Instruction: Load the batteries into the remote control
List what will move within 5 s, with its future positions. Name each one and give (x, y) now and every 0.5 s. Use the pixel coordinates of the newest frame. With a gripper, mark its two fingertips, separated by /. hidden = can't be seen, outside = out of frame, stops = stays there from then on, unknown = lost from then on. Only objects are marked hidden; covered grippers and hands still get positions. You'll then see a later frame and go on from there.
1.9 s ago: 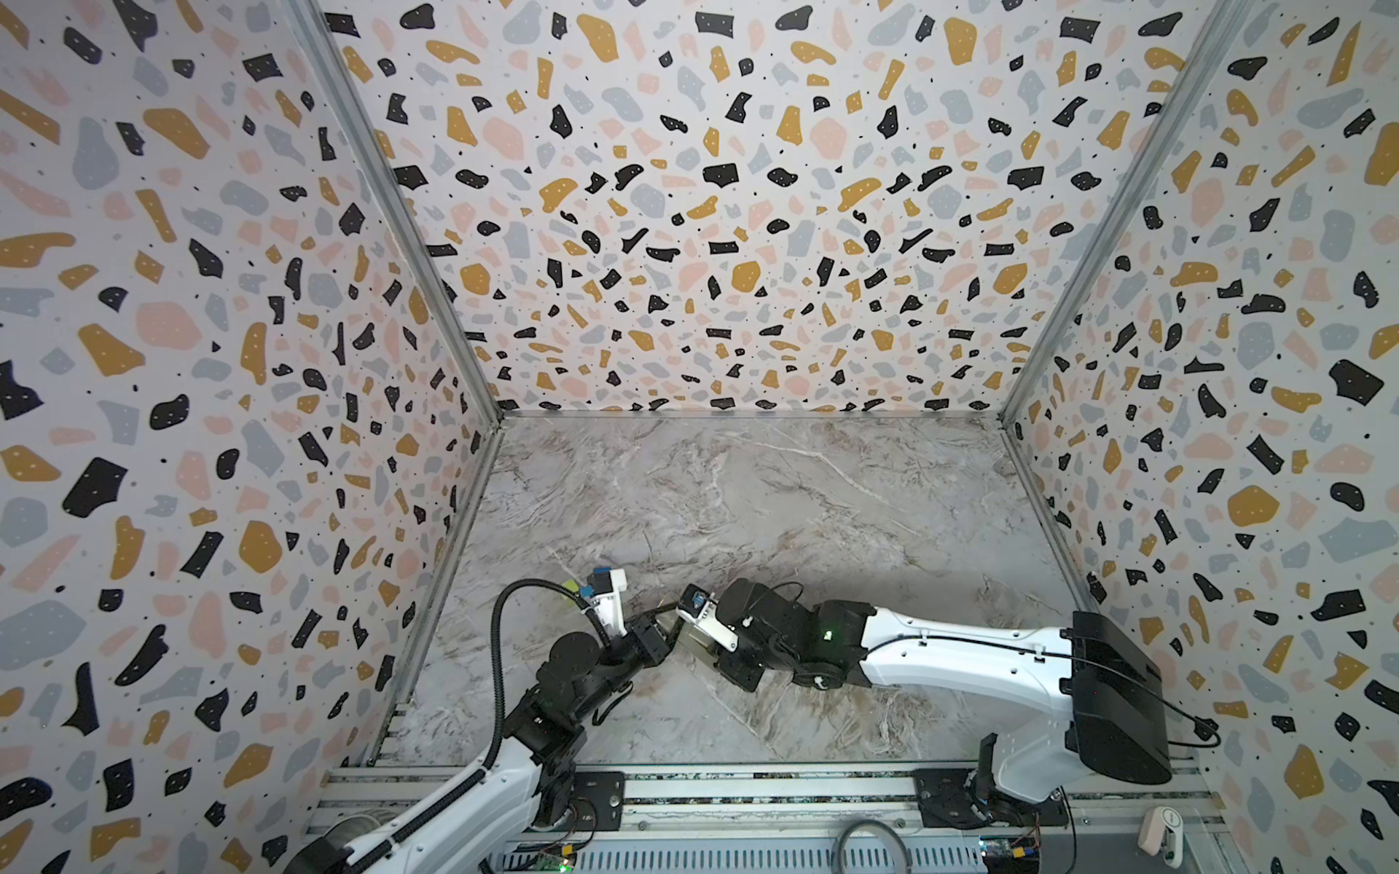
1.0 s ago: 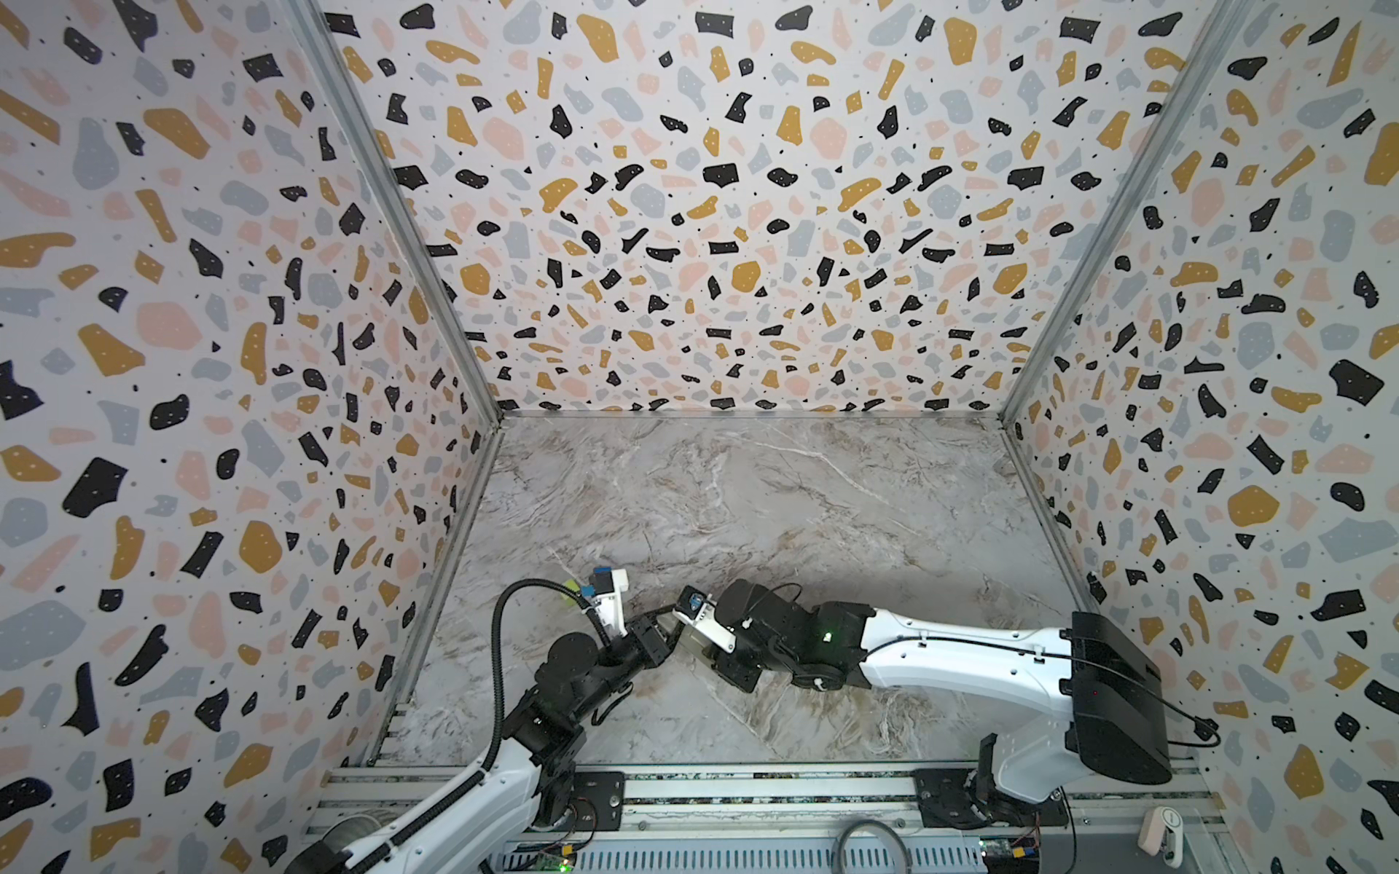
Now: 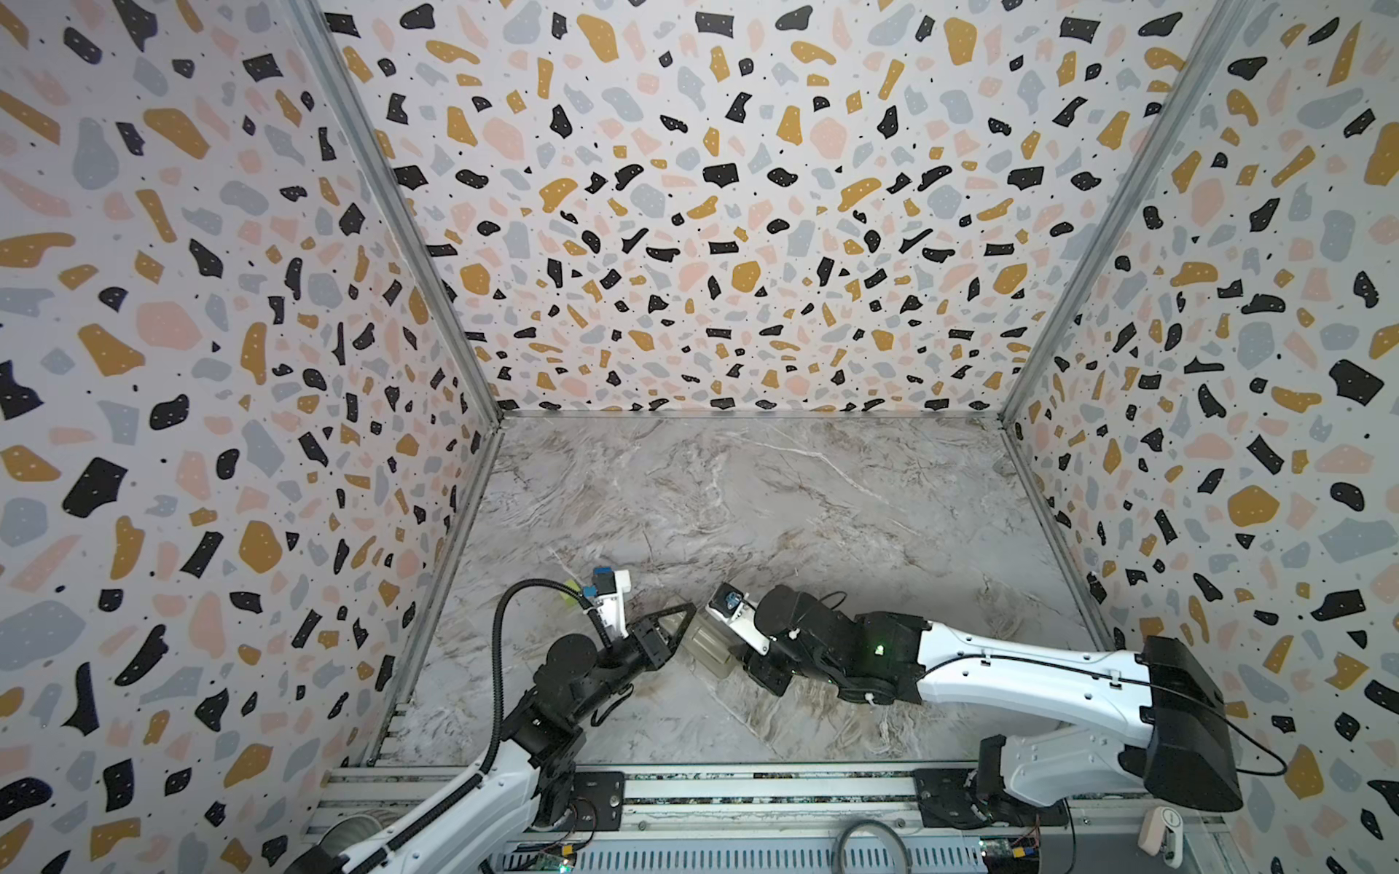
white remote control: (710, 645) (710, 645) (710, 645) (710, 645) (710, 645) (710, 645) (710, 645) (710, 645) (719, 636) (759, 596) (767, 614)
left gripper: (691, 603)/(695, 612) (691, 603)/(695, 612) (691, 603)/(695, 612) (690, 604)/(694, 613) (689, 605)/(693, 614) (689, 604)/(694, 613) (686, 604)/(691, 616) (684, 604)/(688, 619) (690, 602)/(695, 621) (720, 597)/(741, 624) (743, 598)/(770, 642)
right gripper: (741, 666)/(754, 647) (737, 670)/(751, 649) (734, 672)/(747, 650) (729, 668)/(745, 647) (725, 664)/(742, 644) (721, 666)/(740, 645) (707, 667)/(730, 645) (699, 665)/(723, 645) (709, 657)/(731, 638) (758, 632)/(781, 605) (770, 661)/(787, 617)

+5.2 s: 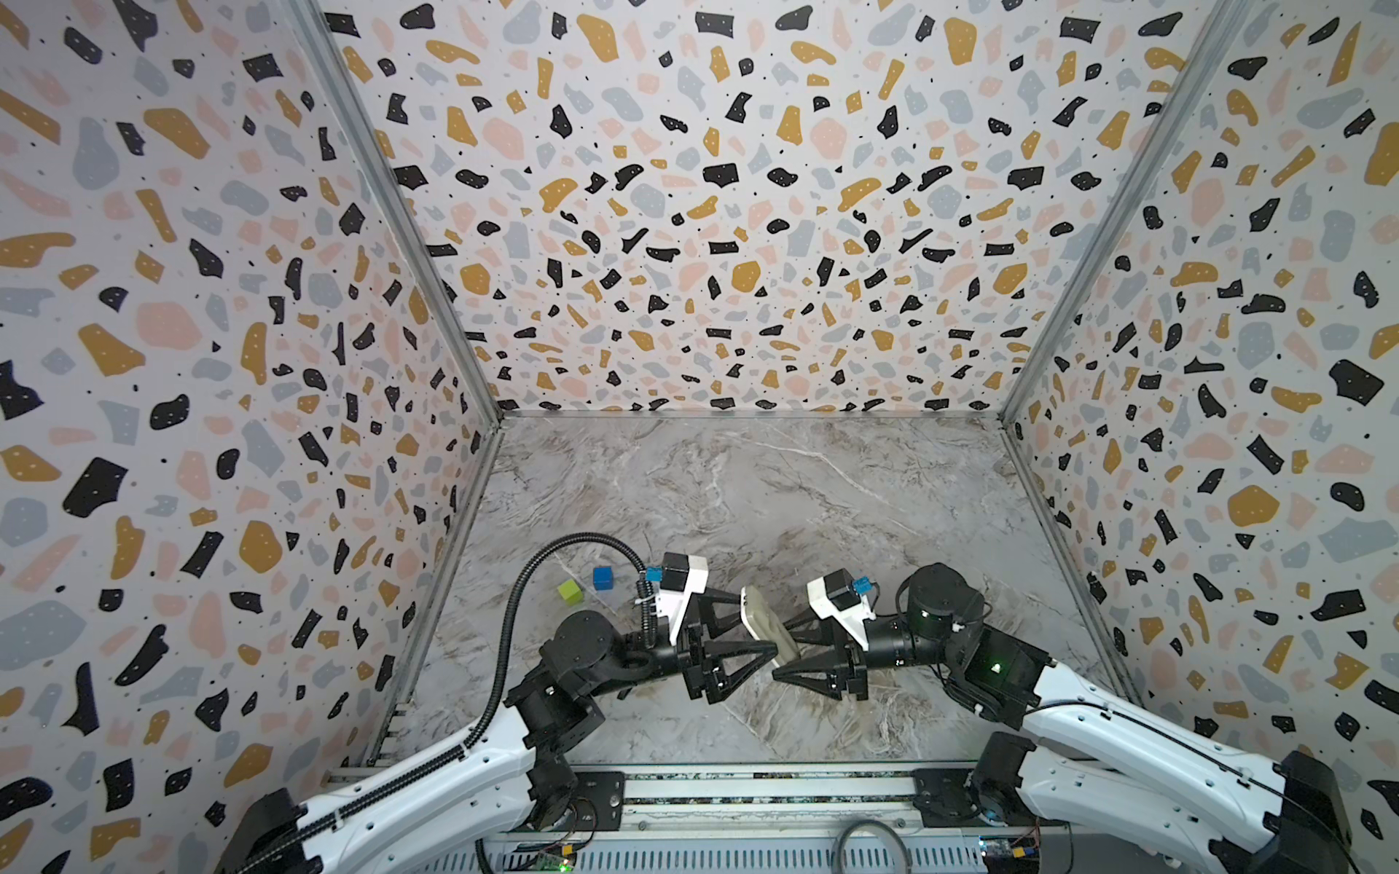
white remote control: (767, 625) (765, 625) (761, 621) (750, 612) (736, 613) (728, 619) stops
left gripper: (750, 599)/(778, 649) (758, 607)/(786, 651) (756, 603)/(783, 640) (747, 596)/(773, 616) (730, 607)/(755, 615) (717, 619)/(743, 621) (714, 625)/(745, 627) (713, 626)/(746, 628) (707, 619)/(742, 621) (663, 577)/(700, 578) (561, 573)/(631, 554)
right gripper: (772, 675)/(785, 625) (772, 677)/(783, 625) (772, 673)/(783, 617) (776, 656)/(790, 598) (790, 619)/(830, 577) (798, 623)/(840, 581) (798, 624)/(841, 583) (799, 623)/(843, 583) (805, 617)/(851, 579) (840, 590)/(888, 560) (906, 561)/(957, 552)

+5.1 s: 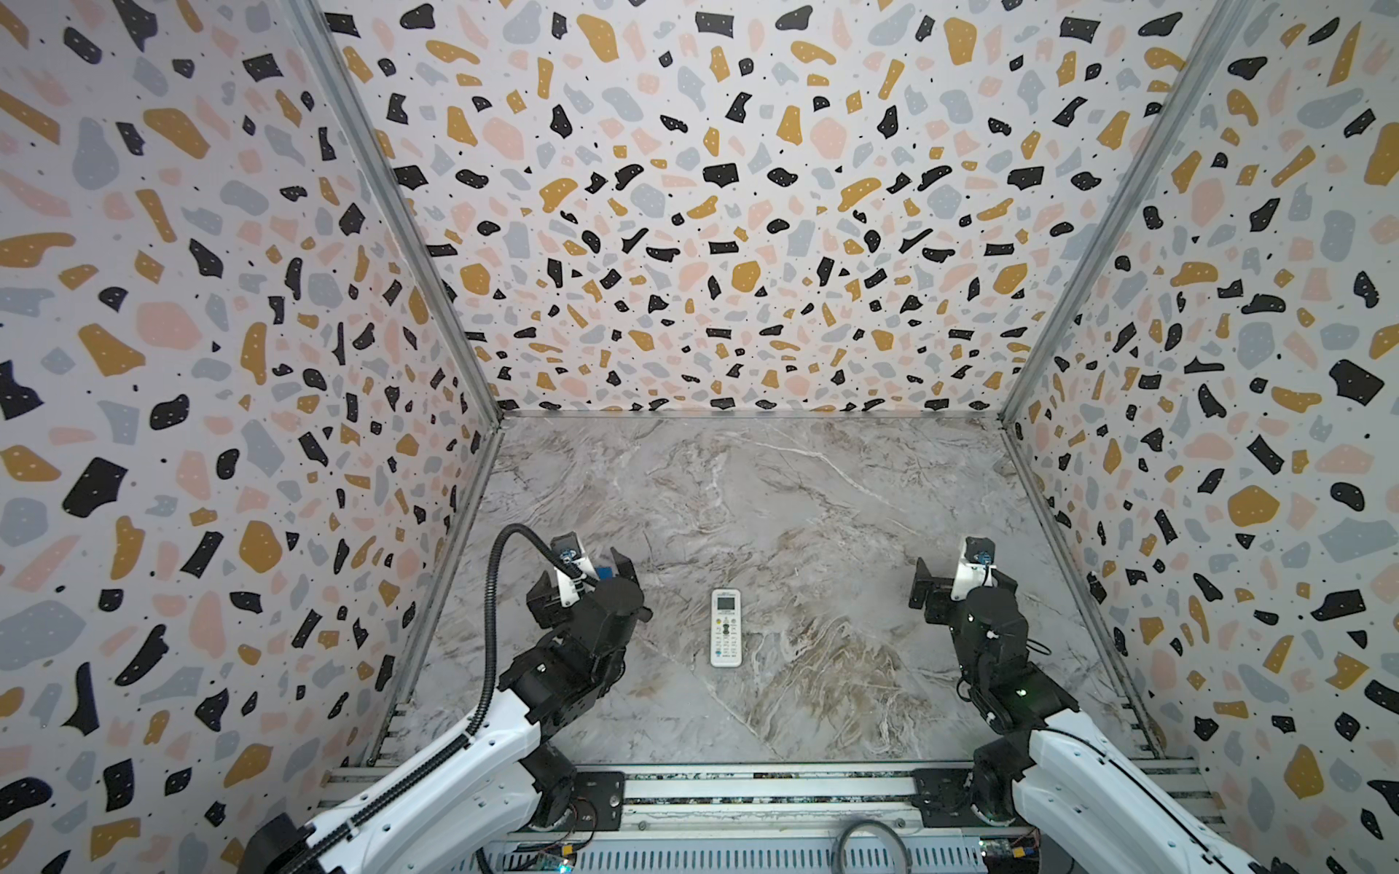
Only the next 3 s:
left gripper: (540, 577)/(619, 553) (510, 580)/(578, 550) (506, 574)/(569, 548) (515, 561)/(576, 545) stops

